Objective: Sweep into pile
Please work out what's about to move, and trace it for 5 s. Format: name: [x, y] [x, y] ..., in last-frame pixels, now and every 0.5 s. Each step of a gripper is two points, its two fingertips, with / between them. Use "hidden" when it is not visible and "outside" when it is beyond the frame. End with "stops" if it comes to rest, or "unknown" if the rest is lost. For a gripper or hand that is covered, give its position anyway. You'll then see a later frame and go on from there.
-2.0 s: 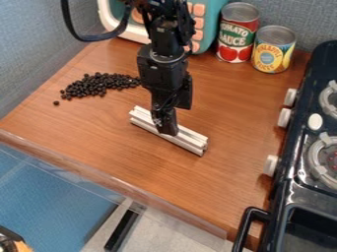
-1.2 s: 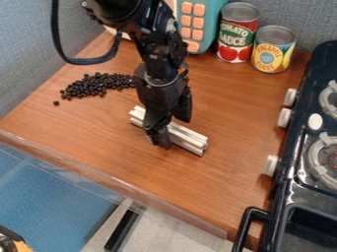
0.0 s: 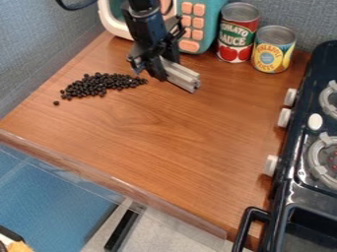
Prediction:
silver aluminum bar: [167, 69] [163, 75] [163, 80] [166, 77] [165, 75] [143, 74] [128, 77] [114, 83] [110, 85] [121, 77] [112, 54]
black beans: [98, 85] [98, 85] [98, 85] [98, 85] [98, 85] [98, 85] [94, 87] [89, 90] [86, 93] stops
black robot gripper: [163, 80]/[175, 65] [156, 84]/[170, 73] [156, 87]/[171, 78] [158, 84]/[173, 74] [158, 83]/[173, 73] [137, 82]/[151, 72] [121, 85]/[136, 75] [107, 90]/[123, 79] [104, 94]/[120, 82] [115, 86]/[130, 74] [110, 66]/[124, 51]

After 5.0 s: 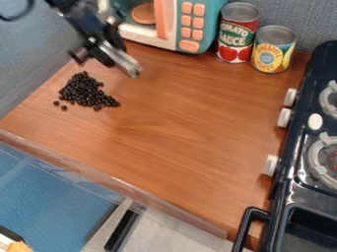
silver aluminum bar: [112, 54] [74, 53] [46, 92] [32, 112] [34, 123] [39, 122] [42, 117] [46, 114] [60, 113] [85, 113] [90, 107]
black beans: [86, 93] [86, 93] [86, 93] [86, 93] [86, 93] [86, 93] [86, 93] [86, 93] [87, 92] [91, 91] [94, 90]
black robot gripper: [110, 66]/[124, 51] [71, 67]/[87, 52] [41, 104]/[59, 91] [26, 123]/[44, 110] [28, 135]/[47, 122] [33, 133]/[51, 120] [37, 128]/[54, 114] [40, 124]/[56, 111] [54, 123]/[70, 110] [78, 122]/[95, 110] [84, 117]/[101, 105]

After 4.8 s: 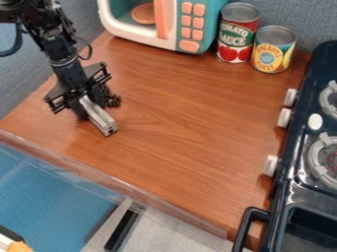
silver aluminum bar: [91, 110] [88, 103] [76, 96] [67, 103] [56, 114] [52, 111] [52, 108] [63, 104] [77, 103] [87, 100] [93, 94]
black robot gripper: [84, 119]/[101, 108] [82, 114]/[101, 100] [72, 108]/[90, 93] [62, 114]/[80, 100] [50, 125]/[69, 112] [46, 121]/[63, 109] [45, 118]/[63, 106] [56, 113]/[73, 102] [70, 111]/[86, 99] [80, 109]/[96, 97] [86, 104]/[102, 91]

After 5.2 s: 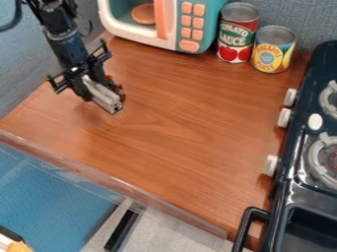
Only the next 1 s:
silver aluminum bar: [94, 90] [101, 100] [121, 125]
black robot gripper: [87, 100]/[104, 87] [97, 111]/[112, 95] [120, 137]/[131, 119]

